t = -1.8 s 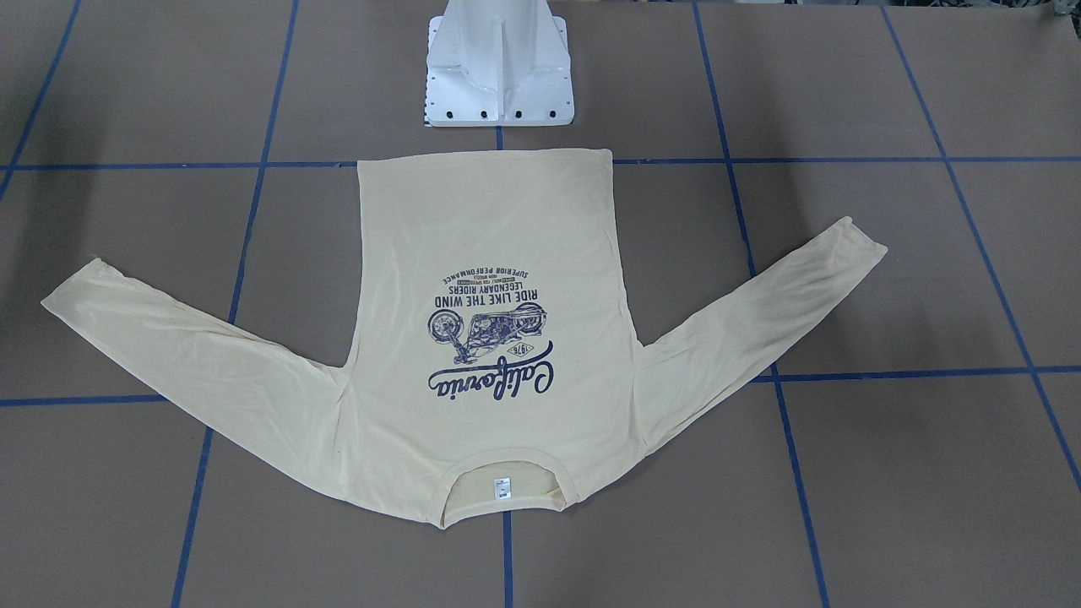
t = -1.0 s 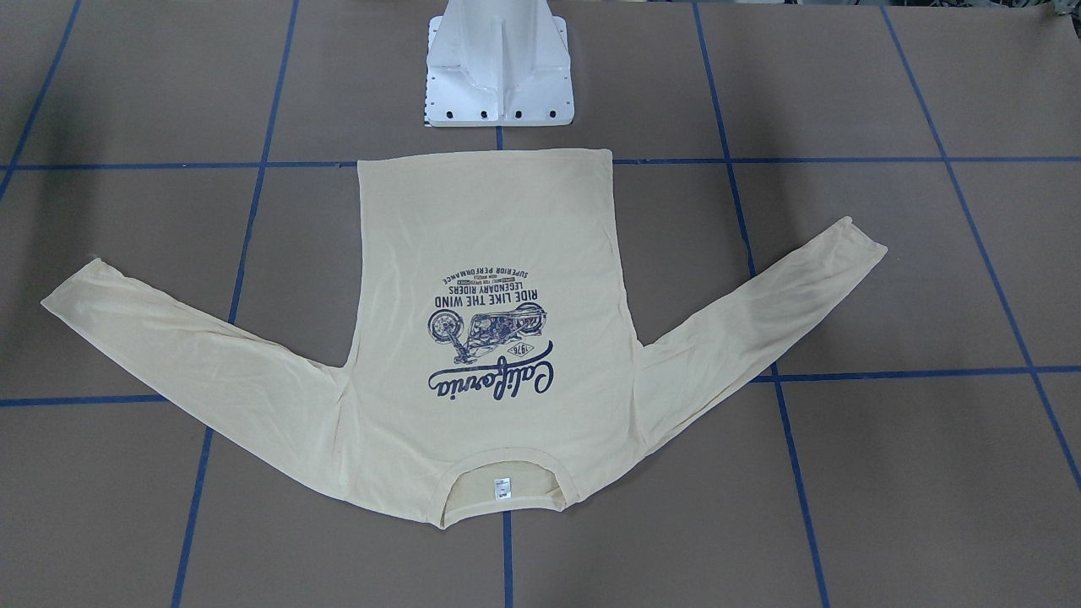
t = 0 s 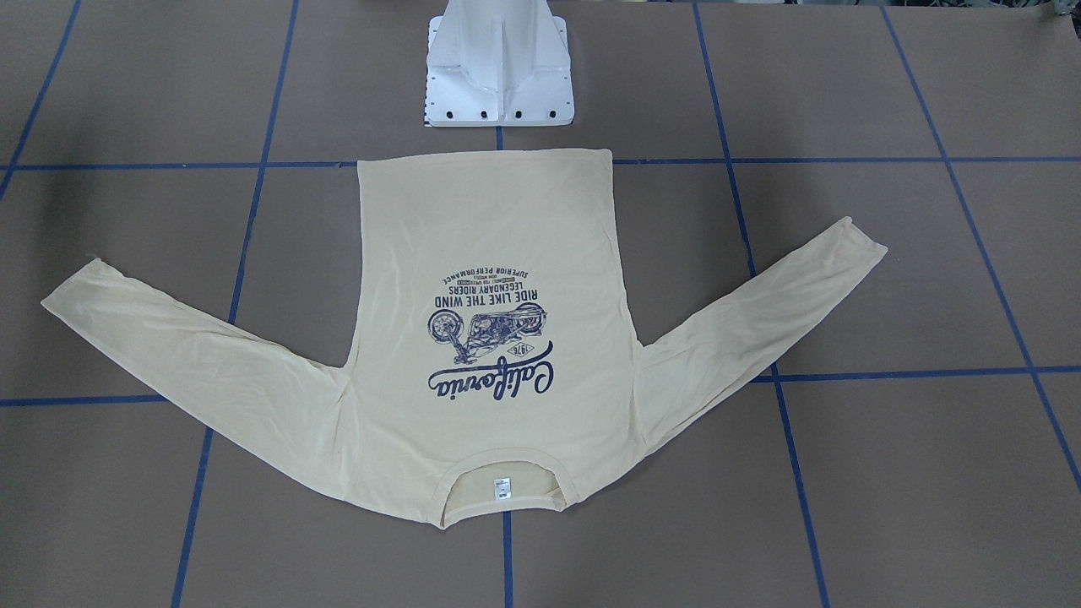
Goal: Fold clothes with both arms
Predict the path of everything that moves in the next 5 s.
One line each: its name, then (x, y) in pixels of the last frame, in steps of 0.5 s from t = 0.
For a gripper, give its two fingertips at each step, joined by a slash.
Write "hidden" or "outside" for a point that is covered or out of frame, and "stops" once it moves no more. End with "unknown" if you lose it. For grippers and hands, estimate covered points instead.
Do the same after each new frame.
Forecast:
robot's right gripper: outside outside (84, 301)/(11, 314) (67, 306)/(4, 315) (69, 299)/(12, 305) (78, 301)/(28, 308) (71, 304)/(27, 310) (67, 306)/(33, 311) (54, 310)/(54, 310) (77, 299)/(77, 299) (151, 291)/(151, 291)

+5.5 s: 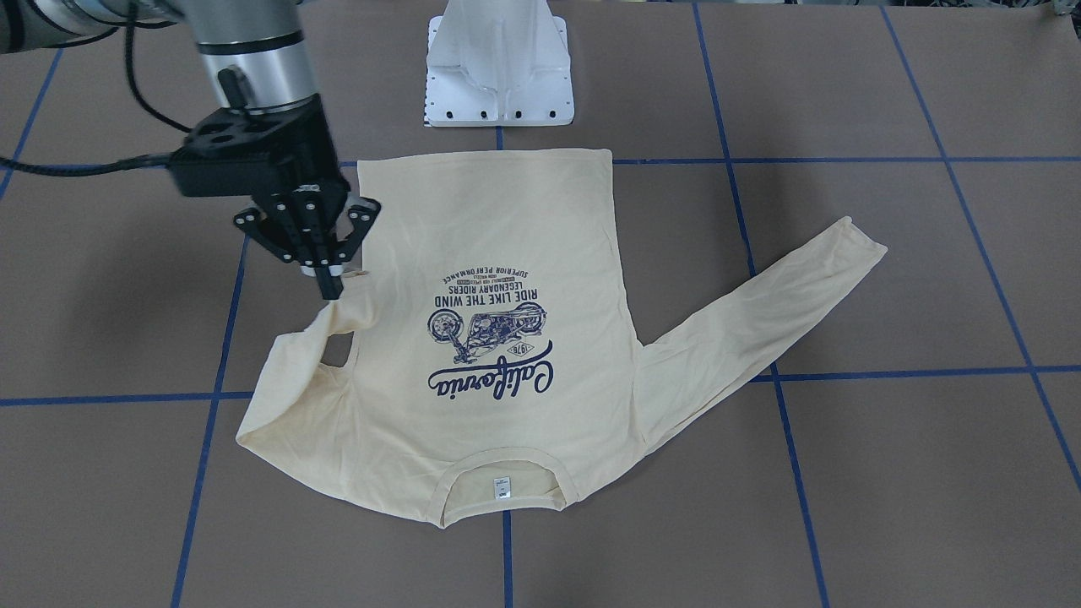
robot's left gripper: outside outside outside outside outside (1057, 273)/(985, 243) (980, 261)/(917, 234) (936, 261)/(876, 239) (913, 249)/(857, 228) (887, 239)/(838, 217) (868, 236)/(832, 218)
robot's right gripper: (333, 298)/(333, 298) (529, 314)/(529, 314) (652, 341)/(651, 340) (744, 317)/(688, 311) (716, 319)/(627, 310) (483, 275)/(398, 278) (263, 229)/(178, 243) (114, 228)/(36, 249) (83, 228)/(7, 250) stops

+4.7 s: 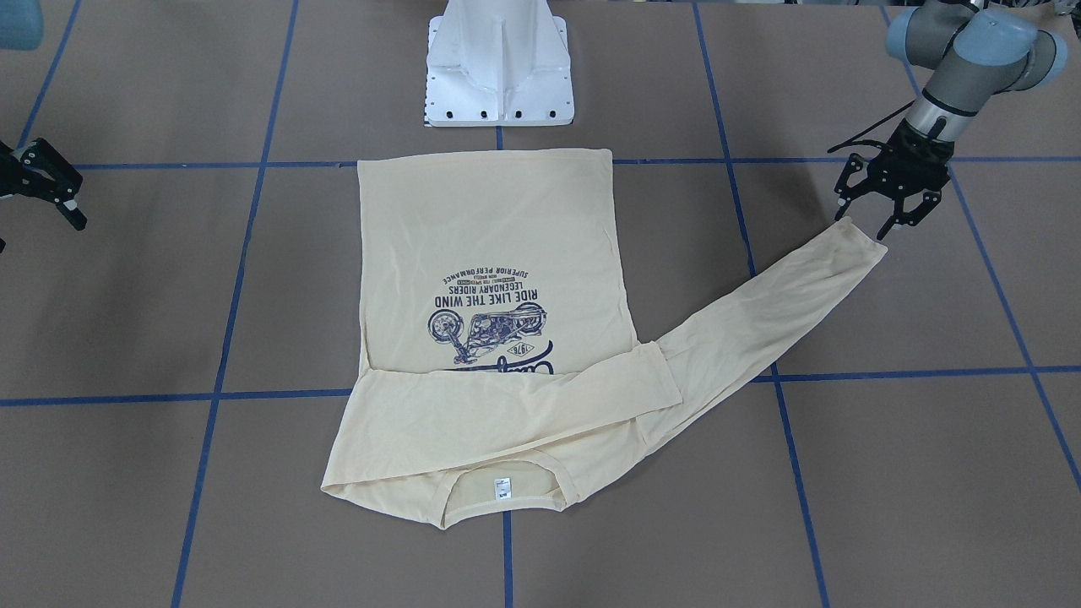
cream long-sleeve printed shirt: (522, 341) (522, 341) (522, 341) (522, 341) (521, 341) (513, 343) (506, 344) (500, 342) stops
robot's left gripper: (879, 238)/(836, 218) (863, 234)/(828, 216) (845, 229)/(833, 223) (845, 231)/(844, 231) (857, 252)/(856, 252) (781, 287)/(780, 287) (638, 307)/(637, 306) (478, 350)/(477, 350) (379, 353)/(375, 353) (360, 353)/(306, 348) (512, 313)/(446, 296)
robot's right gripper: (81, 229)/(6, 251) (82, 229)/(7, 251) (81, 230)/(6, 252) (81, 230)/(6, 252) (82, 230)/(7, 251) (83, 229)/(7, 251) (83, 229)/(8, 251) (83, 229)/(8, 251) (84, 229)/(8, 251) (95, 232)/(21, 254) (189, 240)/(122, 260)

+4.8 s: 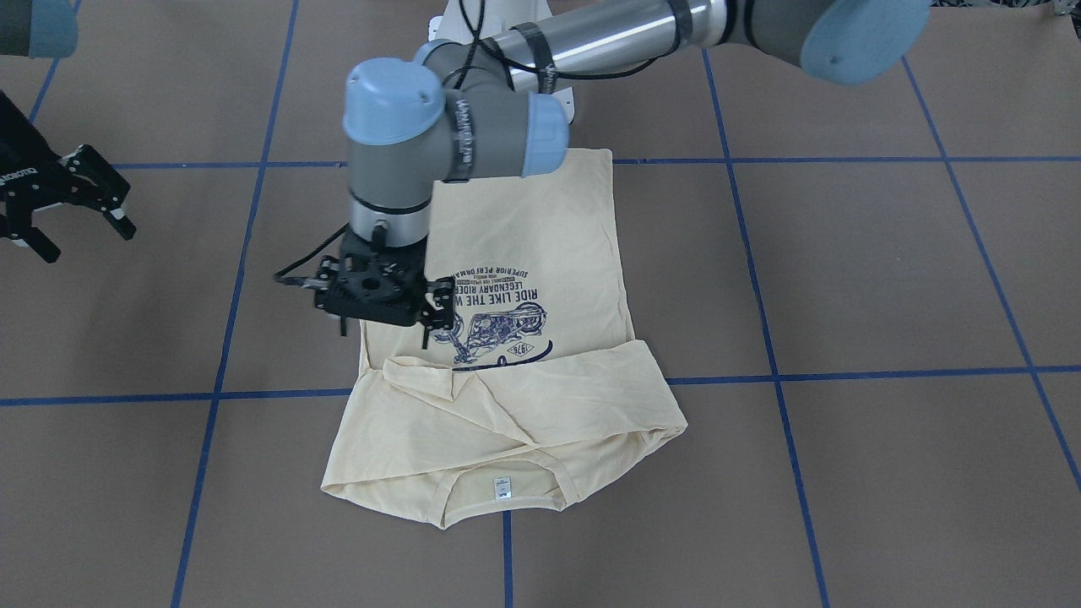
robot's left gripper: (451, 336)/(381, 322) (610, 266)/(547, 247) (666, 206)/(611, 190) (642, 159)/(595, 151) (617, 151)/(585, 146) (614, 157)/(584, 152) (617, 165)/(590, 161) (608, 163)/(592, 160) (597, 159)/(596, 159) stops
robot's right gripper: (149, 240)/(80, 260) (270, 225)/(206, 242) (377, 168)/(317, 176) (387, 156)/(331, 162) (388, 157)/(332, 162) (390, 158)/(334, 163) (391, 157)/(335, 162) (390, 158)/(334, 163) (385, 159)/(330, 163) (375, 170)/(344, 171) (374, 174)/(349, 174)

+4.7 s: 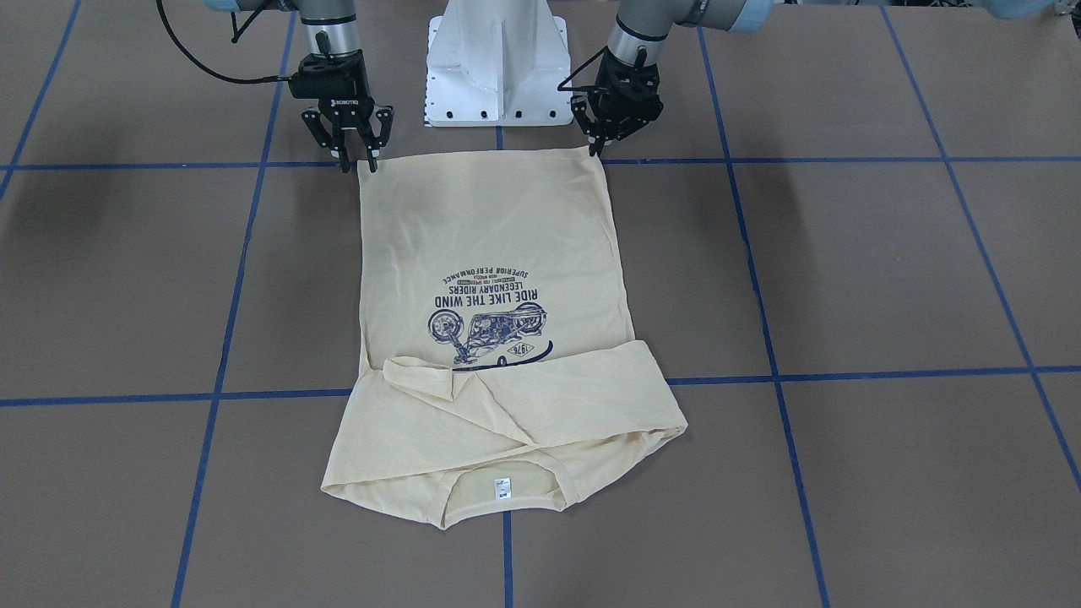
cream long-sleeve printed shirt: (497, 341) (497, 341) (497, 341) (497, 341) (497, 332) (497, 309) (497, 284) (497, 256) (499, 266) (502, 284) (503, 295)
robot's left gripper: (595, 155)/(593, 155) (595, 155)/(594, 155) (594, 155)/(593, 155) (594, 155)/(593, 154) (593, 153)/(592, 153) (591, 87)/(589, 87) (607, 0)/outside (601, 90)/(599, 90) (642, 188)/(641, 188) (659, 211)/(657, 211) (667, 275)/(666, 275)
robot's right gripper: (374, 172)/(348, 173) (374, 175)/(349, 175) (370, 175)/(355, 176) (369, 176)/(355, 176) (365, 174)/(364, 174) (369, 109)/(368, 110) (352, 13)/(351, 13) (380, 90)/(379, 90) (383, 178)/(382, 178) (370, 213)/(369, 213) (368, 302)/(367, 302)

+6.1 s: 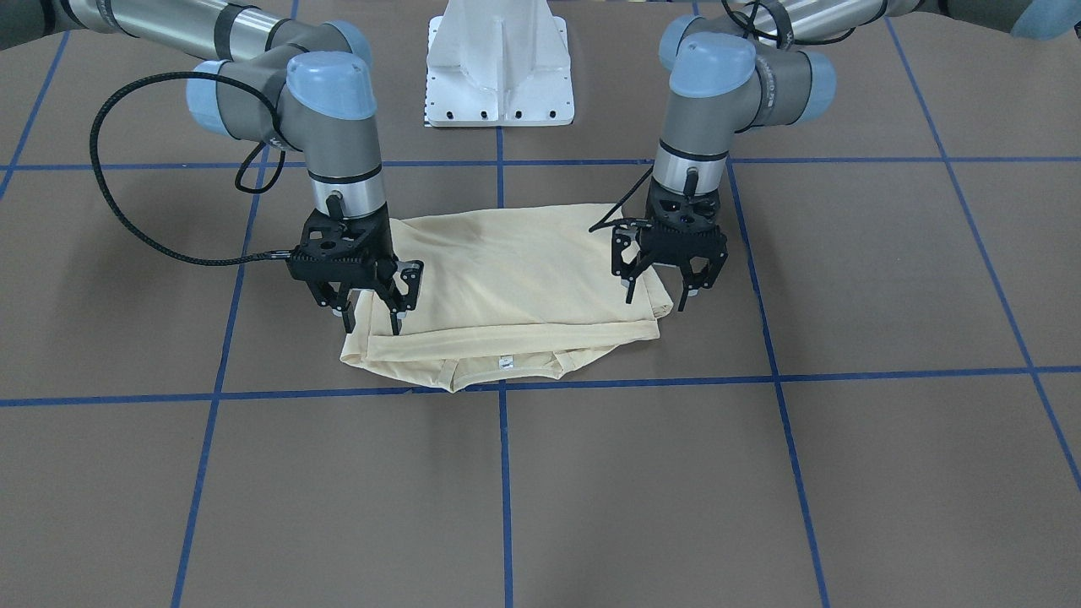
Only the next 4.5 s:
cream long-sleeve printed shirt: (503, 294) (503, 294) (503, 294) (503, 294) (503, 294) (508, 295) (523, 297) (621, 362) (649, 385) (652, 388)
robot's left gripper: (674, 310)/(635, 304) (678, 253)/(619, 244) (641, 225)/(591, 219) (633, 225)/(592, 221) (615, 217)/(591, 214) (610, 218)/(609, 218) (685, 280)/(684, 280) (759, 432)/(758, 432) (803, 503)/(766, 494) (835, 450)/(763, 427)
robot's right gripper: (393, 333)/(356, 332) (359, 293)/(289, 300) (323, 289)/(251, 299) (319, 290)/(247, 299) (319, 290)/(247, 299) (320, 291)/(248, 300) (321, 291)/(249, 300) (324, 290)/(252, 299) (354, 285)/(284, 294) (492, 308)/(428, 307)

